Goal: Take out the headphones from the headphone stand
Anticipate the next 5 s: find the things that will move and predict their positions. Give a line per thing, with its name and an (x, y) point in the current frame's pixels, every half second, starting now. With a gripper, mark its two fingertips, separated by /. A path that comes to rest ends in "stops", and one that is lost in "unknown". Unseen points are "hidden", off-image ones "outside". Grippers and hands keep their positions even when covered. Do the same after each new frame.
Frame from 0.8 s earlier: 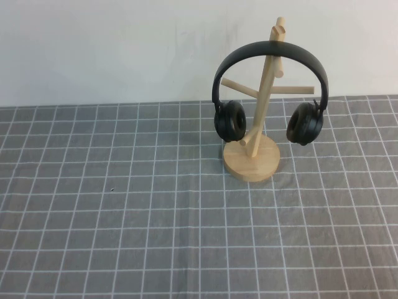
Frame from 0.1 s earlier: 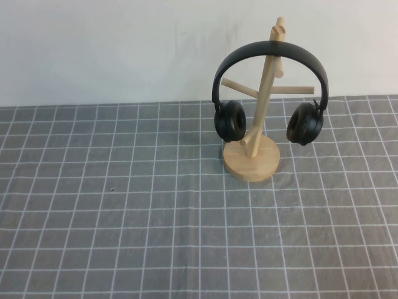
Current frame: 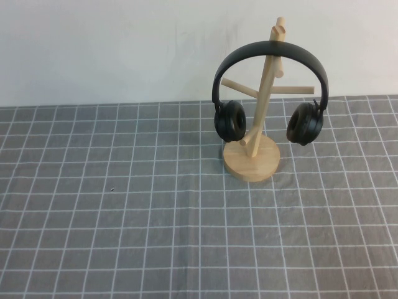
black headphones: (270, 93) (270, 93) (270, 93) (270, 93) (270, 93) (269, 93) (268, 93) (297, 104) (333, 116) (369, 129) (355, 224)
robot's right gripper: outside outside outside outside outside (328, 119)/(351, 108) (297, 80)/(319, 69) (291, 79)/(301, 74) (325, 58)/(329, 56) outside (393, 227)/(396, 226)

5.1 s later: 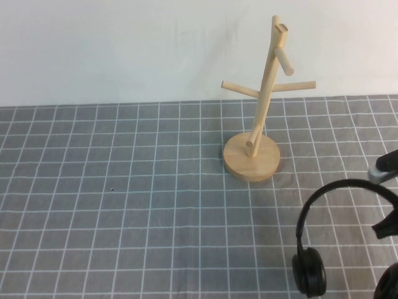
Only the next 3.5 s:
black headphones: (352, 244) (351, 260) (351, 267) stops
robot's right gripper: (382, 228)/(385, 227) (364, 255)/(383, 249) (358, 218)/(386, 210) outside outside outside outside outside

